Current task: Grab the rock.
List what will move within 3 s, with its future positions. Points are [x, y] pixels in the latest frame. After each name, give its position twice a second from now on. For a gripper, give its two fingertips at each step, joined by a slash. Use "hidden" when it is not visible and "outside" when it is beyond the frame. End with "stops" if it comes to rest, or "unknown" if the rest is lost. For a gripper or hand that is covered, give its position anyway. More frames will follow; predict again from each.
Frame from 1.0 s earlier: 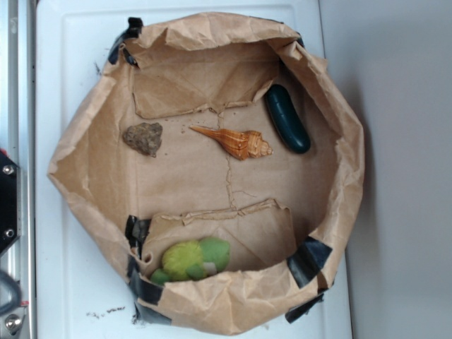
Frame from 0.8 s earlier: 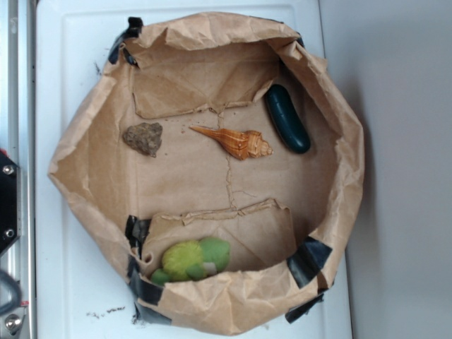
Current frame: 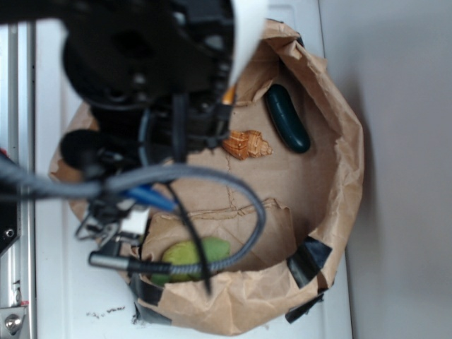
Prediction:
black robot gripper: [117, 131]/[203, 134] [131, 128]/[213, 131] [169, 127]/[230, 131] [150, 131]/[202, 136] [131, 136]/[174, 140] [126, 137]/[167, 141] [121, 139]/[161, 143]

